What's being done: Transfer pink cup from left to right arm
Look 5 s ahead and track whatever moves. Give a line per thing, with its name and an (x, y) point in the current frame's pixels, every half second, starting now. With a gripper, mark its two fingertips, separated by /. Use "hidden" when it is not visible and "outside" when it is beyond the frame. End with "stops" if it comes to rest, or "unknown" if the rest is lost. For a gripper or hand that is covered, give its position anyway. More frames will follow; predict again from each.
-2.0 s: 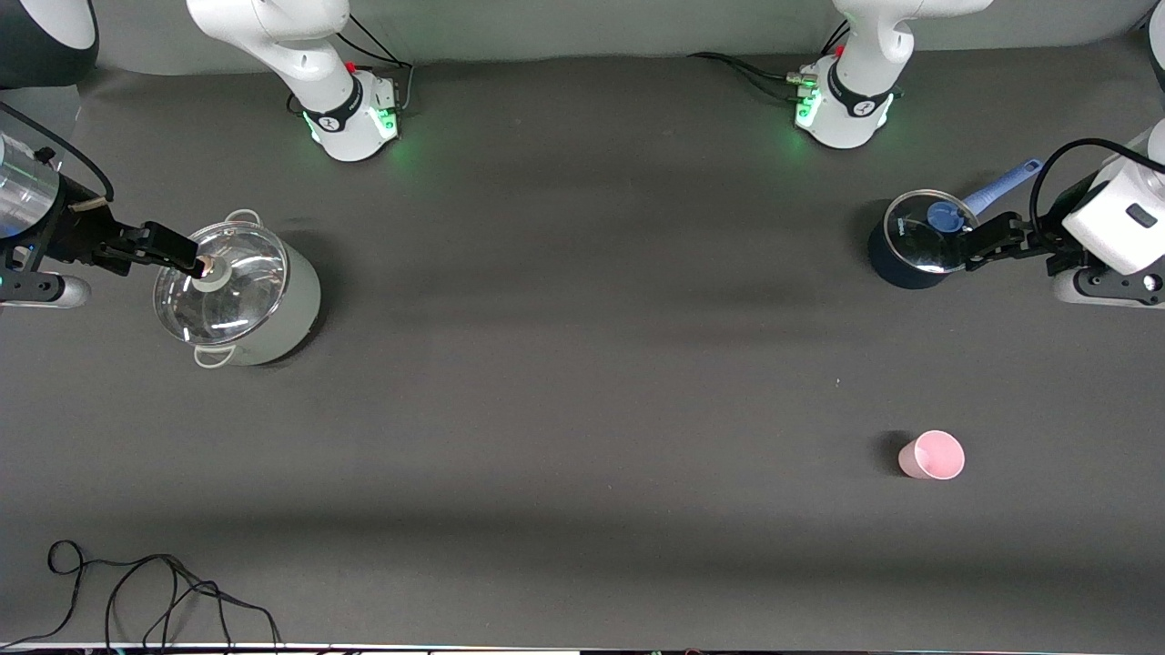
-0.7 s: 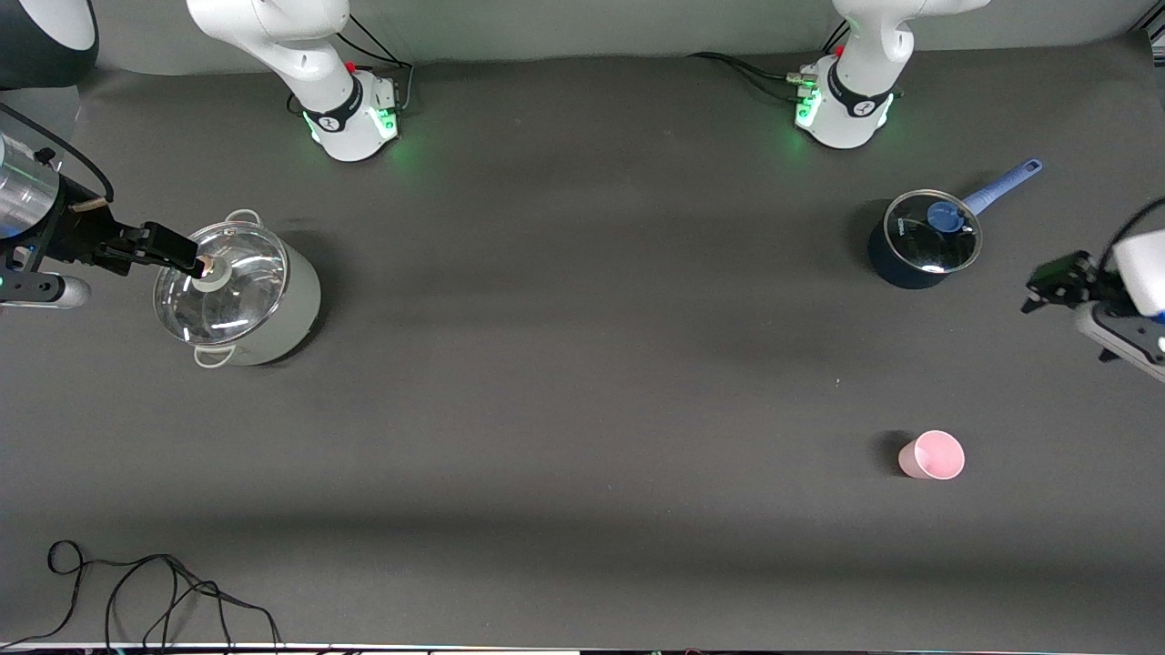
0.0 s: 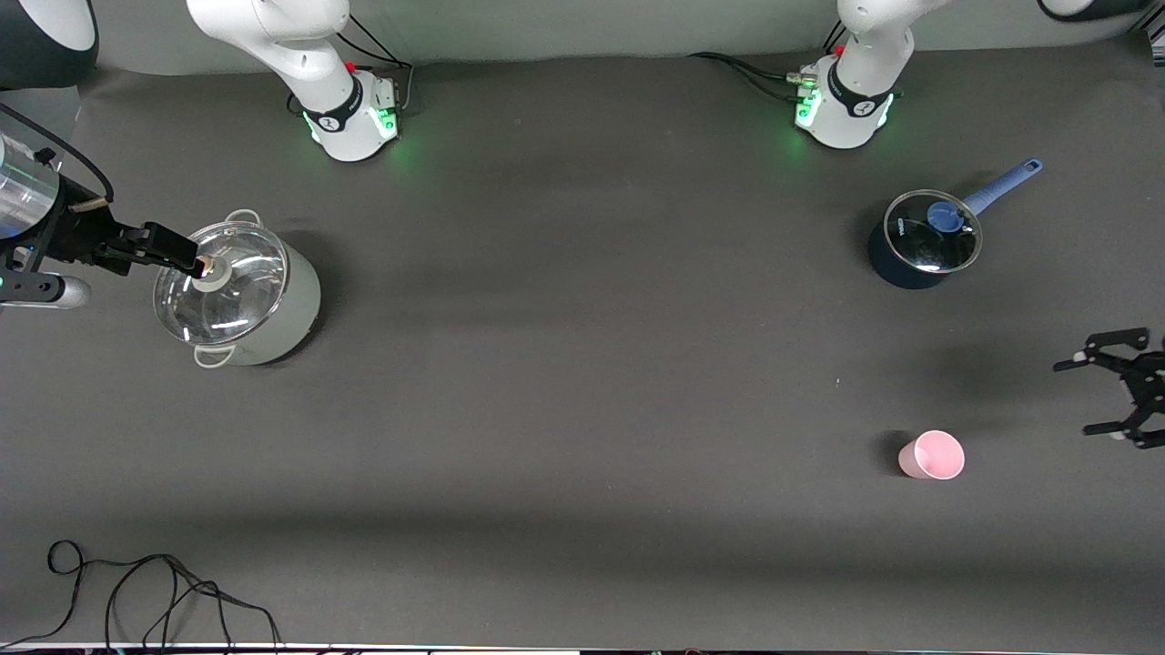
pink cup: (932, 455) (932, 455) (932, 455) (932, 455) (932, 455) (927, 455) (894, 462) (795, 432) (655, 320) (580, 249) (573, 242)
robot's left gripper: (1055, 371)/(1083, 429) (1006, 390)/(1028, 443) (961, 400)/(986, 448) (928, 421)/(957, 467) (907, 435)/(937, 480) (904, 445)/(926, 476) (882, 459)/(907, 490) (775, 435)/(804, 466) (628, 307)/(654, 342) (563, 235)/(589, 271) (564, 238)/(590, 274)
robot's right gripper: (131, 269)/(198, 271) (131, 269)/(199, 271) (132, 269)/(199, 271) (132, 269)/(199, 271) (133, 268)/(200, 271) (133, 268)/(200, 271) (133, 268)/(200, 271) (133, 266)/(200, 269) (116, 265)/(180, 271) (179, 247)/(225, 274) (310, 195)/(341, 240)

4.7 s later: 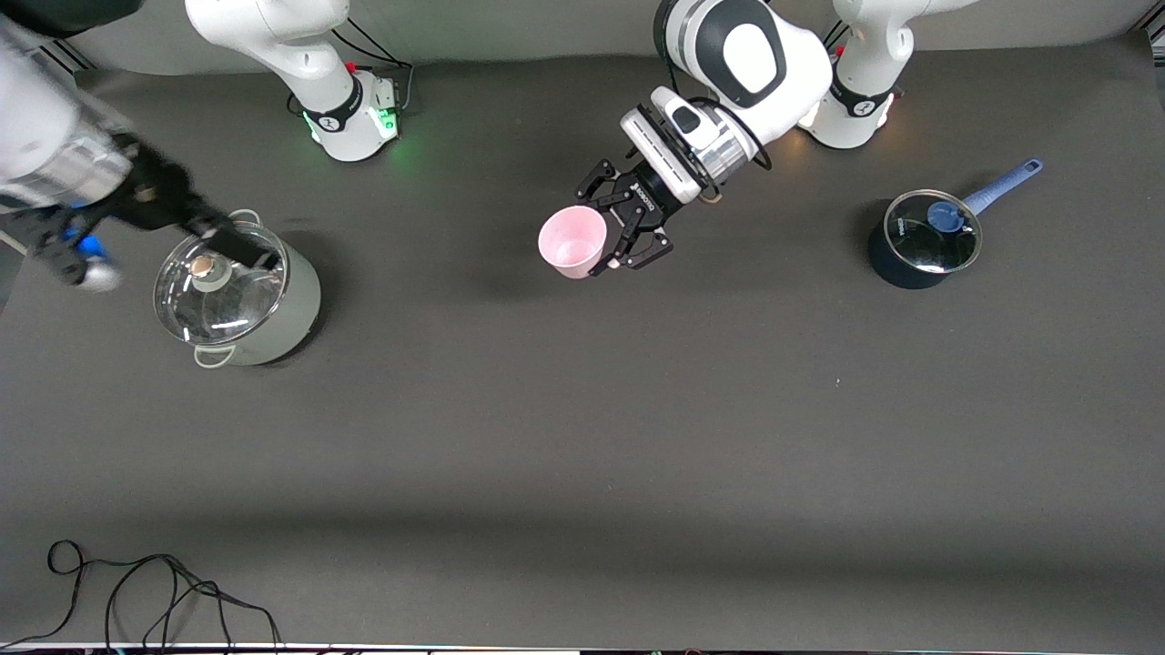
pink cup: (572, 240) (573, 243) (575, 246) (576, 249) (576, 251) (571, 249) (534, 246) (377, 237) (230, 253) (190, 306) (253, 351)
robot's left gripper: (563, 236)/(589, 272) (564, 238)/(590, 274) (565, 241)/(591, 278) (566, 244)/(593, 280) (565, 244)/(592, 280) (566, 244)/(592, 281) (554, 237)/(580, 274) (567, 240)/(606, 292) (641, 320)/(690, 364) (694, 379)/(738, 413) (674, 382)/(708, 407)
robot's right gripper: (231, 228)/(273, 263) (354, 183)/(383, 233) (485, 182)/(525, 231) (552, 196)/(596, 239) (555, 212)/(590, 248) (570, 231)/(574, 235) (549, 227)/(553, 230) (366, 227)/(369, 228) (164, 245)/(167, 245) (159, 321)/(161, 321) (234, 351)/(237, 351)

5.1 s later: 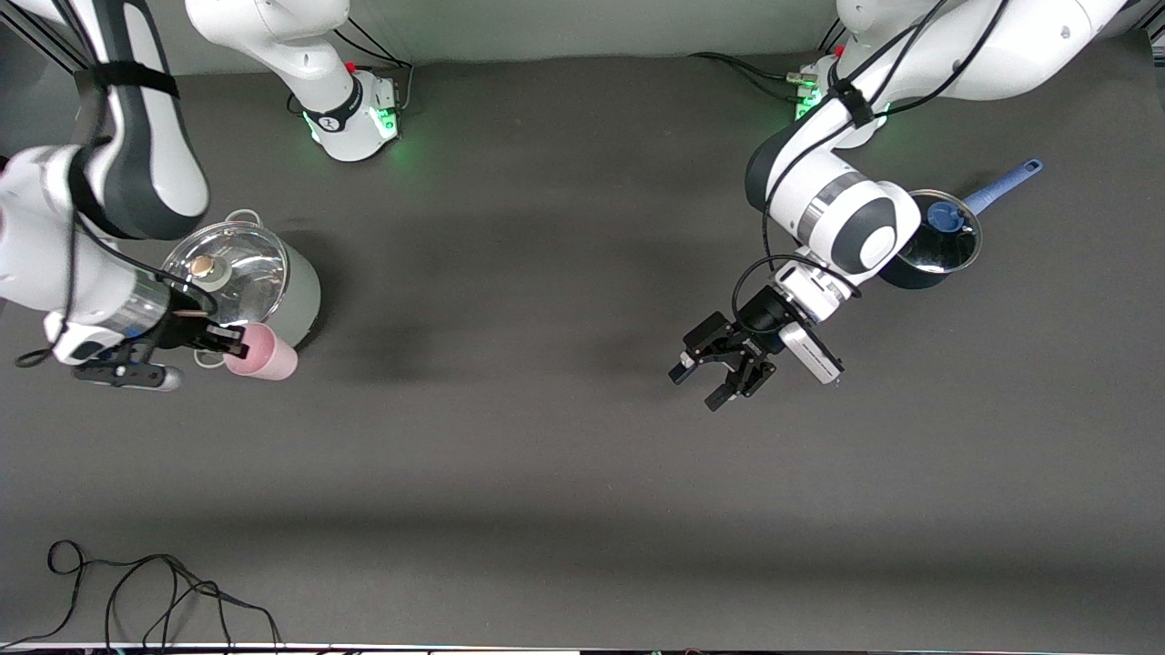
pink cup: (260, 353) (294, 364) (314, 375) (320, 381) stops
robot's left gripper: (674, 383)/(708, 407) (696, 384)/(734, 401) (706, 384)/(746, 400) (756, 423)/(793, 429) (787, 460)/(807, 456) (825, 402)/(856, 404) (909, 330)/(965, 339) (955, 300)/(1022, 309) (951, 286)/(1022, 292) stops
robot's right gripper: (240, 352)/(243, 352) (278, 364)/(280, 365) (297, 374)/(299, 374) (293, 377)/(311, 380) (266, 374)/(302, 380) (213, 309)/(263, 312) (124, 232)/(186, 233) (129, 235)/(190, 237) (131, 235)/(192, 236) (130, 244)/(196, 244) (110, 261)/(178, 262)

